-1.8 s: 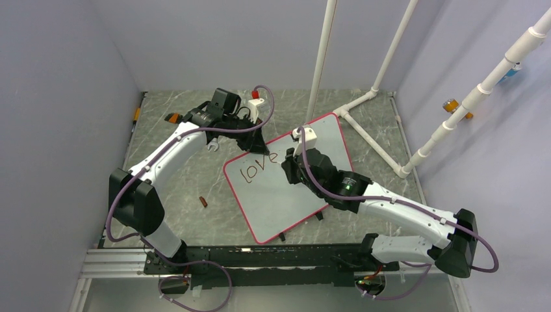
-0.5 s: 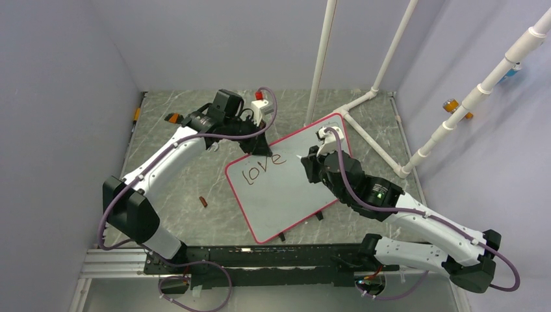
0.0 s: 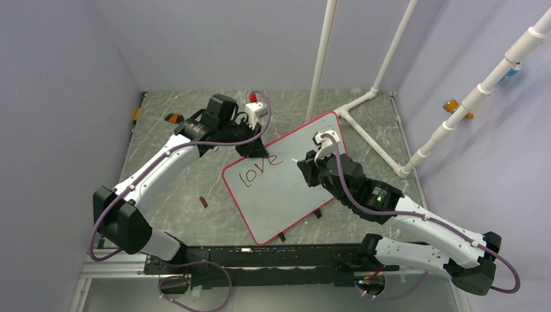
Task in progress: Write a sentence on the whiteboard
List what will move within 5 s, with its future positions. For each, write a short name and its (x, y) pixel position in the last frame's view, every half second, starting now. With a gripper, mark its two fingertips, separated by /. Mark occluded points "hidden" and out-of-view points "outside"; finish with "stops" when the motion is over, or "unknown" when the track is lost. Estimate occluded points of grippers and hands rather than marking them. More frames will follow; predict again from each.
white marker pen: (301, 165) (281, 183) (274, 196) (270, 199) (264, 196) (259, 195) (259, 199) (262, 202) (264, 204) (267, 205) (268, 212)
robot's right gripper: (299, 162)/(302, 161) (278, 182)/(280, 180) (271, 194)/(272, 192) (267, 197)/(268, 195) (262, 193)/(264, 191) (255, 193)/(257, 191) (255, 198)/(257, 196) (261, 196)/(263, 195) (260, 190)/(262, 188) (263, 196)/(265, 194) (265, 209)/(267, 207)

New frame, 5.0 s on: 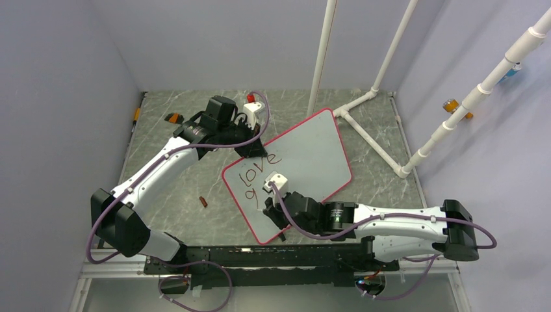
white marker pen: (268, 213) (258, 215) (256, 199) (262, 193) (267, 188) (266, 189) (265, 192) (268, 199) (268, 202) (268, 196) (271, 190)
robot's right gripper: (265, 209)/(266, 208) (255, 210)/(257, 208) (252, 196)/(254, 194) (264, 186)/(266, 184) (264, 184)/(267, 183) (263, 187)/(265, 185) (263, 189)/(265, 187) (266, 197)/(268, 195) (266, 199)/(268, 198) (267, 192)/(269, 191) (264, 186)/(266, 185)

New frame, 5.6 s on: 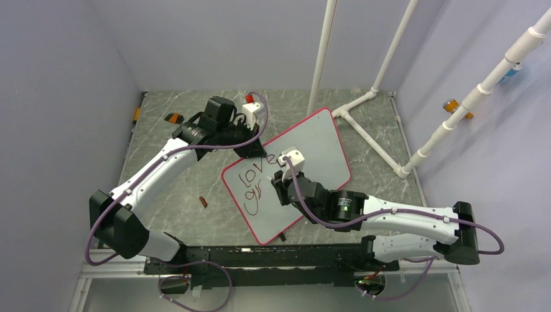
white marker pen: (275, 183) (274, 184) (271, 190) (275, 194) (278, 190) (273, 185) (280, 179) (283, 178) (282, 178) (282, 182) (285, 185)
robot's right gripper: (273, 180)/(275, 178) (272, 182)/(274, 181) (270, 186)/(272, 185) (273, 191)/(275, 190) (277, 186)/(279, 185) (272, 182)/(274, 181) (278, 177)/(280, 176) (282, 177)/(284, 175) (279, 175)/(281, 174) (280, 179)/(282, 178) (284, 183)/(286, 182)

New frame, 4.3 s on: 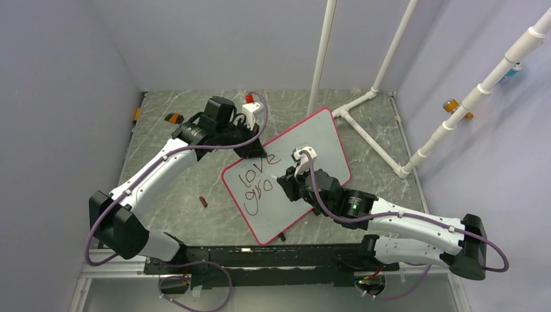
white marker pen: (281, 180) (284, 184) (286, 184) (286, 176) (290, 177) (292, 179) (290, 174) (291, 169) (296, 167) stops
robot's right gripper: (279, 178)/(281, 177) (283, 183)/(285, 182) (285, 182)/(287, 181) (285, 171)/(287, 170) (287, 173)/(289, 173) (290, 177)/(293, 176) (289, 171)/(291, 171) (289, 168)/(291, 167) (294, 164)/(297, 164) stops

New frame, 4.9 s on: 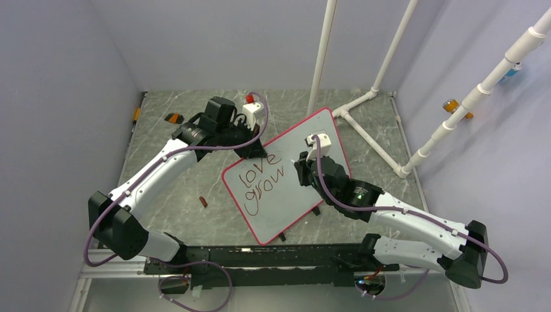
white marker pen: (298, 165) (294, 166) (297, 170) (301, 174) (300, 177) (300, 175) (308, 168) (312, 164) (315, 160) (312, 159) (312, 164)
robot's right gripper: (296, 163)/(298, 162) (292, 165)/(295, 164) (296, 169)/(298, 168) (300, 171)/(302, 171) (299, 176)/(301, 175) (298, 172)/(300, 171) (308, 165)/(311, 164) (319, 158)/(321, 158) (314, 157)/(316, 157) (310, 157)/(312, 156) (310, 163)/(312, 162)

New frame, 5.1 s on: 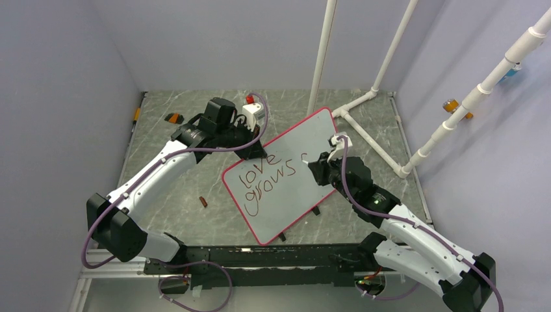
white marker pen: (313, 165) (313, 159) (311, 150) (313, 157) (315, 162) (318, 161) (319, 158) stops
robot's right gripper: (310, 163)/(312, 163) (311, 156)/(314, 155) (308, 145)/(310, 145) (311, 154)/(313, 154) (313, 160)/(316, 160) (318, 162)/(320, 162) (319, 155)/(321, 155) stops

